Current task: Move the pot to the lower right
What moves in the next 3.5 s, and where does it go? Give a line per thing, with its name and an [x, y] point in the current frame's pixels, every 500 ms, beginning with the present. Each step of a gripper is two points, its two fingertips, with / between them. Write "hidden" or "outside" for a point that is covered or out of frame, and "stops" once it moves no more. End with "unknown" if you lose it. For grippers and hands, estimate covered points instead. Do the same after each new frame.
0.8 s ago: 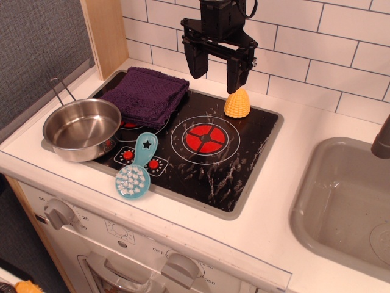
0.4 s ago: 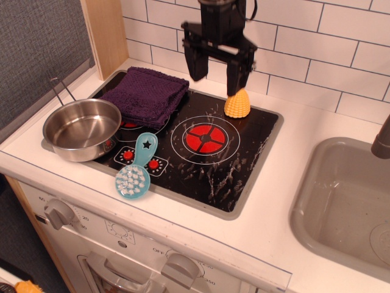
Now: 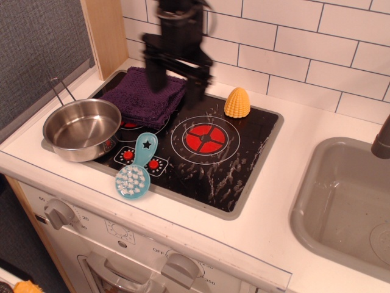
steel pot: [82, 129] [82, 129] [91, 125] [114, 115] [136, 105] [196, 134] [223, 164] [222, 165]
black gripper: [157, 89]/[193, 107] [106, 112]/[139, 134] [89, 125]/[117, 146] [123, 122]/[142, 137] [157, 119]/[167, 128] [223, 156]/[229, 164] [246, 192]/[252, 201] [241, 185]/[258, 201]

